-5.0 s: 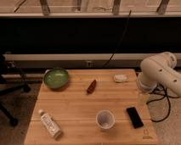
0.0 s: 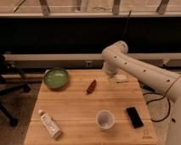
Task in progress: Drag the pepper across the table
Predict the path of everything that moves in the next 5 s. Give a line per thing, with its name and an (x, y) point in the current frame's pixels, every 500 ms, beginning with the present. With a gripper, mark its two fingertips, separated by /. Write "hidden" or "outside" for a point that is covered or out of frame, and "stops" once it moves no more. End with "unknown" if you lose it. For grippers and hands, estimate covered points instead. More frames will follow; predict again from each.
robot's right gripper: (111, 88)/(103, 73) (109, 88)/(100, 73) (108, 88)/(99, 74) (106, 89)/(97, 75) (105, 90)/(96, 76) (104, 90)/(94, 77) (103, 91)/(93, 78) (101, 91)/(92, 78) (101, 91)/(91, 78) (100, 90)/(90, 78) (100, 90)/(90, 78)

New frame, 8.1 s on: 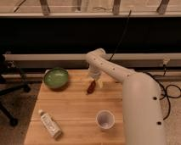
red chili pepper: (92, 87) (92, 87) (92, 87) (91, 87) (91, 88) (92, 88) (93, 89) (94, 89) (95, 90) (96, 90) (96, 90)
robot's right gripper: (99, 89)/(87, 80) (99, 89)/(87, 80) (99, 89)/(87, 81) (99, 90)/(89, 83) (95, 87)/(93, 86) (96, 87)/(95, 86) (97, 87)/(96, 87) (98, 88)/(97, 87) (99, 88)/(99, 87) stops

